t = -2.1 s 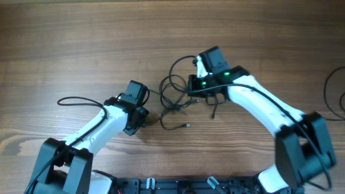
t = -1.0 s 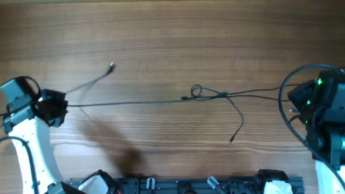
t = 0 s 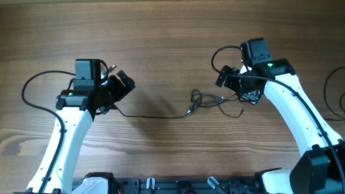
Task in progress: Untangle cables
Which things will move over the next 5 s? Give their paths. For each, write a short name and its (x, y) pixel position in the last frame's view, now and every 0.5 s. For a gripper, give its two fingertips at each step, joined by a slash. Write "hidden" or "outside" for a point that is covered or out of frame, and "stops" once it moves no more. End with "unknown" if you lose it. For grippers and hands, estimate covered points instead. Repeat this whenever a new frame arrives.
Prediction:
thick black USB cable: (146, 102) (144, 102) (137, 102) (137, 102) (137, 102) (137, 102) (137, 102) (137, 102) (135, 101) (128, 99) (127, 99)
thin black cable: (219, 102) (219, 99) (219, 99) (219, 99) (219, 99) (219, 99) (219, 99) (216, 98) (202, 97) (179, 90) (179, 90)
robot's left gripper: (114, 99)/(133, 82) (143, 85)/(167, 80) (92, 101)/(119, 87) (151, 76)/(170, 76) (173, 78)/(191, 84) (175, 84)/(193, 89) (177, 89)/(194, 94) (176, 88)/(189, 91) (163, 90)/(173, 93) (137, 99)/(149, 97) (143, 100)/(154, 97)
robot's right gripper: (218, 83)/(241, 96) (225, 82)/(248, 97) (225, 83)/(248, 98) (223, 80)/(245, 95) stops

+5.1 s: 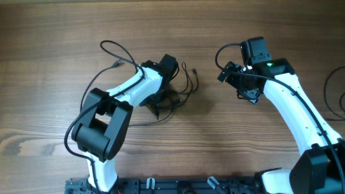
thick black USB cable: (127, 99) (126, 99) (125, 99) (124, 97) (125, 96) (126, 94) (117, 88) stops
thin black cable: (180, 91) (174, 91) (176, 89) (177, 90) (177, 89) (177, 87) (234, 74) (246, 55) (294, 31) (319, 33) (324, 42)
robot's left gripper: (141, 102)/(152, 100) (142, 103)/(143, 103) (151, 90)/(151, 90) (153, 78)/(153, 78) (159, 76)/(159, 76) (155, 80)/(155, 80) (105, 80)/(105, 80) (108, 80)/(108, 80) (113, 80)/(113, 80) (113, 78)/(113, 78) (113, 75)/(113, 75)
robot's right gripper: (222, 78)/(244, 94) (222, 78)/(244, 94) (207, 77)/(229, 89) (185, 76)/(205, 87) (168, 77)/(183, 91) (173, 87)/(173, 87) (243, 65)/(243, 65) (251, 54)/(251, 54) (306, 17)/(306, 17) (332, 15)/(332, 15) (315, 25)/(333, 39)

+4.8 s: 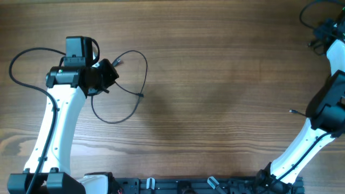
thick black USB cable: (120, 87) (120, 87) (129, 85) (182, 35) (183, 34) (156, 60) (153, 64) (149, 66) (149, 66) (149, 66) (157, 70)
thin black cable: (323, 41) (325, 44) (327, 47) stops
robot's left gripper: (113, 77)/(113, 77) (113, 77)/(113, 77) (122, 73)/(123, 73) (177, 11)/(177, 11) (162, 41)/(162, 41) (120, 73)/(120, 72) (113, 84)/(124, 64) (88, 81)/(101, 56) (76, 90)/(84, 62) (79, 98)/(87, 70) (79, 98)/(87, 70)
robot's right gripper: (326, 28)/(333, 34) (309, 29)/(328, 44) outside (309, 24)/(329, 45) (305, 30)/(325, 51) (261, 38)/(281, 53) (202, 54)/(223, 60) (159, 68)/(181, 60) (138, 82)/(159, 72) (134, 83)/(153, 73) (140, 85)/(153, 78)

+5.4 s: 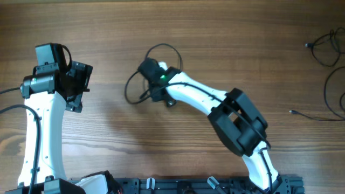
thick black USB cable: (163, 73) (168, 75) (168, 75) (168, 75) (169, 75) (170, 75) (170, 74) (230, 27) (256, 25) (264, 32) (271, 38)
robot's right gripper: (161, 93)/(169, 91) (188, 73)/(205, 72) (155, 83)/(180, 77) (169, 101)/(182, 93) (172, 96)/(179, 92) (169, 97)/(173, 93) (177, 94)/(177, 94) (231, 22)/(231, 22) (261, 24)/(261, 24) (271, 40)/(271, 40) (310, 19)/(310, 19)

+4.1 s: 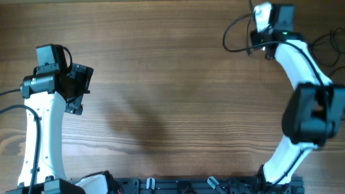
thick black USB cable: (259, 28) (266, 33) (273, 39) (276, 43) (272, 44) stops
robot's right gripper: (259, 34)/(259, 34) (279, 35)/(279, 35) (307, 19)/(307, 19) (245, 41)/(246, 40) (231, 39)/(255, 31) (252, 28)/(287, 24) (275, 93)/(315, 91) (271, 144)/(308, 143) (273, 140)/(306, 147) stops

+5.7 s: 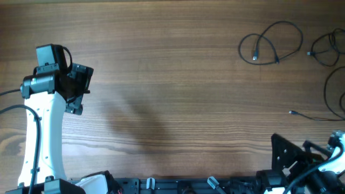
robot's left gripper: (81, 104)/(89, 76) (81, 104)/(89, 76) (81, 104)/(89, 76) (81, 104)/(89, 76) (81, 104)/(89, 76) (81, 104)/(89, 76) (81, 103)/(89, 76) (83, 101)/(93, 73) (93, 121)/(102, 98) (94, 122)/(106, 110) (90, 110)/(106, 100)
robot's right gripper: (274, 133)/(305, 140) (259, 109)/(293, 105) (254, 96)/(286, 92) (257, 95)/(287, 95) (256, 98)/(286, 99) stops

